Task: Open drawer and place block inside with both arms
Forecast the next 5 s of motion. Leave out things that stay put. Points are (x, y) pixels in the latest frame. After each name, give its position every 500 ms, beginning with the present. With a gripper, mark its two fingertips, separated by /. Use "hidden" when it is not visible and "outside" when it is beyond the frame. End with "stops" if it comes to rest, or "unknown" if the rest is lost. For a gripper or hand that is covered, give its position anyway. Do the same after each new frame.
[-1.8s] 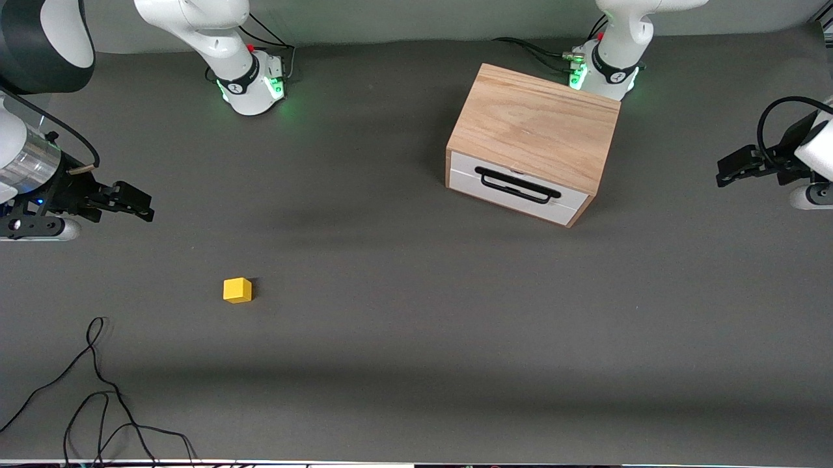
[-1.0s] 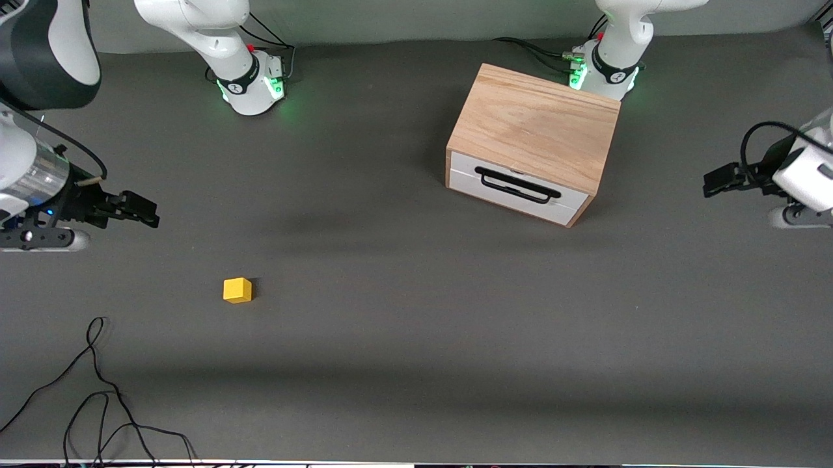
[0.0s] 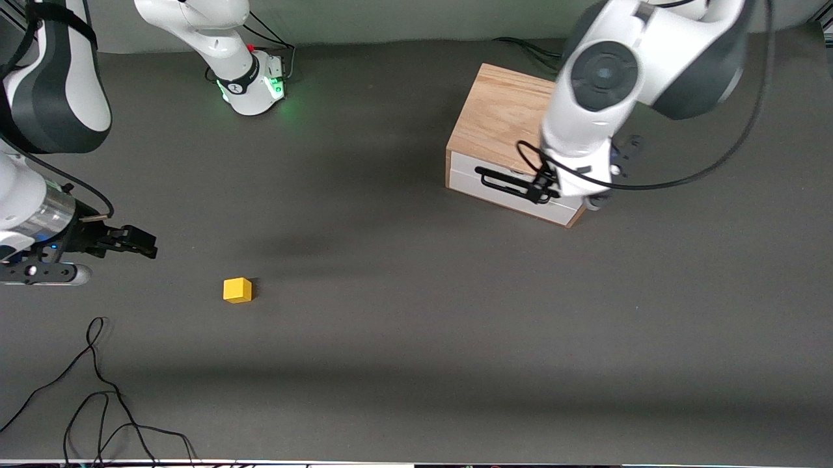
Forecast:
white-fronted wooden drawer: (523, 164) (523, 164) (523, 164) (523, 164) (523, 164) (523, 165) (517, 184) (511, 202) (508, 211) stops
robot's left gripper: (537, 192)/(563, 154) (507, 199)/(525, 160) (505, 218)/(519, 182) (505, 219)/(519, 184) (502, 224)/(515, 190) (500, 229)/(513, 195) (491, 246)/(504, 212) (478, 279)/(490, 243) (472, 293)/(485, 257) (486, 319)/(502, 281) (603, 297)/(638, 264)
robot's right gripper: (108, 253)/(154, 254) (106, 249)/(152, 249) (139, 277)/(181, 277) (194, 304)/(230, 302) (205, 299)/(239, 298) (218, 298)/(251, 295) (223, 296)/(256, 294) (225, 297)/(254, 295) (231, 297)/(250, 296) (231, 298)/(250, 296) (218, 300)/(238, 298)

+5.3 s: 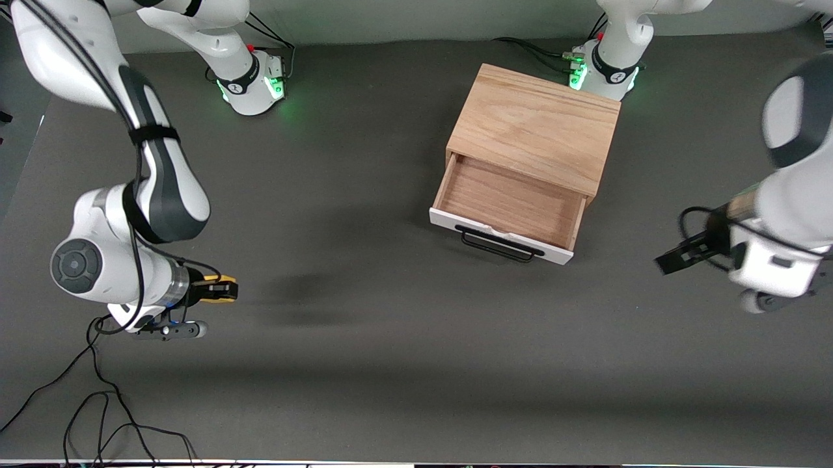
yellow block: (221, 289) (305, 233) (427, 180) (471, 185) (478, 194) (482, 198) stops
robot's left gripper: (663, 263)/(709, 239) (710, 220)/(765, 213) (710, 194)/(765, 192) (707, 195)/(762, 194) (707, 200)/(763, 199) (707, 202)/(762, 201) (709, 198)/(765, 197) (705, 194)/(760, 194) stops
robot's right gripper: (212, 296)/(234, 295) (292, 241)/(318, 245) (413, 183)/(439, 187) (458, 188)/(480, 193) (464, 196)/(485, 202) (471, 200)/(491, 206) (470, 198)/(497, 205) (472, 191)/(508, 201) (443, 191)/(484, 202) (324, 230)/(367, 244) (211, 238)/(253, 253)

